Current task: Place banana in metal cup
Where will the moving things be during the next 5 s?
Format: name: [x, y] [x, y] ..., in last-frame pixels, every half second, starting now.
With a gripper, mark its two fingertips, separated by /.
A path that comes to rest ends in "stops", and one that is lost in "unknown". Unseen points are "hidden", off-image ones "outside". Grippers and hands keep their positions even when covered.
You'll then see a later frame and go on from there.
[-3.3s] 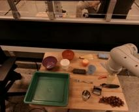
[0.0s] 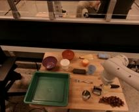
robot's right gripper: [104, 93]/[98, 76] [103, 97]/[97, 80] [103, 99]/[97, 83] [103, 101]/[97, 85] [103, 101]/[97, 84] [102, 98]/[96, 81] [100, 92]/[94, 76] [98, 84]/[92, 69] [97, 75]/[91, 62] [95, 71]/[90, 59] [95, 74]/[90, 61]

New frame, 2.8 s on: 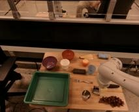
robot's right gripper: [101, 95]/[95, 79] [99, 88]/[93, 72] [98, 78]/[92, 65] [95, 71]/[90, 59] [95, 74]/[91, 61] [94, 72]/[90, 60] [94, 73]/[89, 61] [93, 73]/[89, 61] [92, 73]/[88, 61] [92, 72]/[88, 60] [91, 70]/[87, 58]

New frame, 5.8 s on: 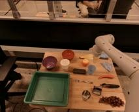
robot's right gripper: [94, 62]/[89, 51] [96, 64]/[91, 52] [95, 64]/[90, 53] [95, 64]/[88, 53] [94, 63]/[88, 53] [93, 62]/[87, 52] [92, 63]/[87, 53] [90, 62]/[84, 53] [89, 62]/[83, 52] [90, 61]/[83, 52] [90, 62]/[84, 54]

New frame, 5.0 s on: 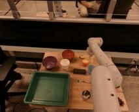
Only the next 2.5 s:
peeled yellow banana: [87, 57] [87, 57] [87, 58] [88, 58] [88, 59] [88, 60]
robot's right gripper: [90, 62]/[84, 54] [89, 62]/[84, 55] [88, 61]/[84, 56] [86, 59]/[86, 59] stops

